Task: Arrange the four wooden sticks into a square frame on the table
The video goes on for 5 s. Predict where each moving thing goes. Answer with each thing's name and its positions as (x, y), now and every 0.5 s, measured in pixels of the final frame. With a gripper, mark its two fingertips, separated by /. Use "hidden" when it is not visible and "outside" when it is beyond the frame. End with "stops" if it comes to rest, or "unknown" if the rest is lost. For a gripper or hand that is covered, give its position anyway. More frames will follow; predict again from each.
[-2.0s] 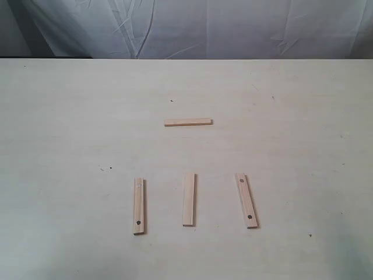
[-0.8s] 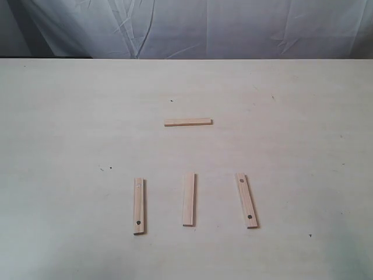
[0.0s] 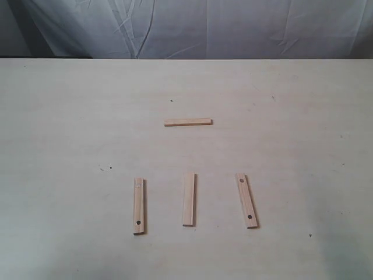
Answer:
wooden stick with two dots: (247, 201) (247, 201) (247, 201) (247, 201) (247, 201) (247, 201) (240, 185) (211, 127) (203, 129) (206, 134) (207, 135)
robot's right gripper: outside outside outside (313, 161)/(313, 161) (246, 190)/(246, 190) (236, 196)/(258, 196) (239, 199)/(252, 199) (203, 125)/(215, 125) (198, 132)/(208, 131) (201, 135)/(211, 134) (196, 136)/(216, 134)

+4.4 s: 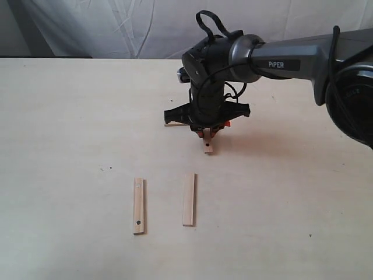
robot's left gripper: outside outside outside outside outside outside outside (86, 111)/(86, 111) (181, 179)/(182, 179) (184, 181)/(184, 182) (182, 179)/(201, 182)
robot's right gripper: (201, 134)/(211, 133) (199, 136)/(214, 134) (195, 111)/(212, 111) (249, 96)/(249, 96) (305, 101)/(305, 101) (296, 107)/(297, 107) (295, 103)/(295, 103) (324, 92)/(324, 92) (321, 89)/(322, 89) stops

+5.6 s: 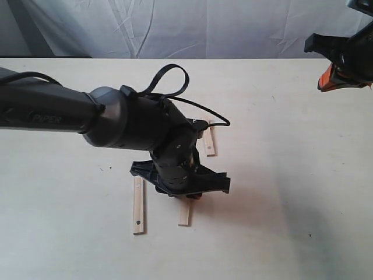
plain wooden stick: (186, 199) (177, 156) (170, 123) (171, 130) stops
robot's left gripper: (177, 194)/(195, 198) (179, 176)/(190, 179) (164, 119)/(175, 119) (169, 127)/(179, 128) (169, 127)/(180, 128) (162, 126)/(174, 127) (131, 103)/(131, 103) (61, 117)/(62, 117) (50, 107)/(51, 107) (54, 102)/(54, 102) (54, 100)/(55, 100)
robot's right gripper: (320, 87)/(321, 87) (320, 87)/(321, 87) (320, 87)/(320, 87) (320, 86)/(320, 86) (320, 86)/(320, 86) (320, 86)/(320, 86) (286, 96)/(287, 96) (223, 141)/(223, 141) (132, 184)/(132, 184) (121, 203)/(143, 195) (129, 206)/(148, 199)

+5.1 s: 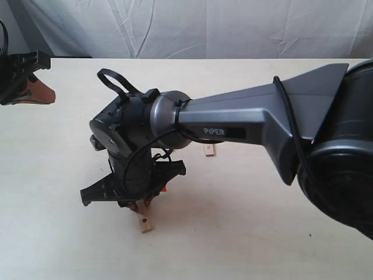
wooden stick with two dots: (140, 204) (157, 178) (185, 131) (185, 137) (183, 135) (183, 137) (186, 144) stops
robot's left gripper: (54, 100)/(55, 100) (54, 100)/(54, 99) (54, 99)/(54, 99) (53, 97)/(53, 97) (53, 97)/(53, 97) (53, 97)/(53, 97) (53, 97)/(53, 97) (53, 97)/(53, 97) (53, 97)/(53, 97) (89, 124)/(89, 124) (71, 125)/(71, 125)
robot's right gripper: (133, 206)/(146, 201) (153, 165)/(164, 160) (181, 137)/(185, 128) (184, 143)/(186, 133) (180, 140)/(182, 130) (182, 143)/(184, 134) (183, 149)/(186, 140) (180, 145)/(186, 129) (185, 118)/(187, 117) (210, 113)/(210, 113) (294, 112)/(294, 112)

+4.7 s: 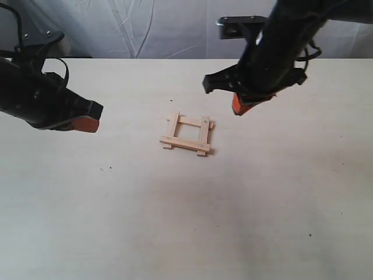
robot's left gripper: (95, 128)/(96, 128) (48, 121)/(48, 122) (8, 106)/(8, 106) (7, 104)/(7, 104) (6, 104)/(7, 104) (6, 104)/(7, 104) (6, 104)/(7, 104) (6, 104)/(7, 104) (2, 106)/(2, 106) outside outside
robot's right gripper: (238, 110)/(238, 110) (316, 118)/(316, 118) (361, 129)/(361, 129) outside outside outside outside stops

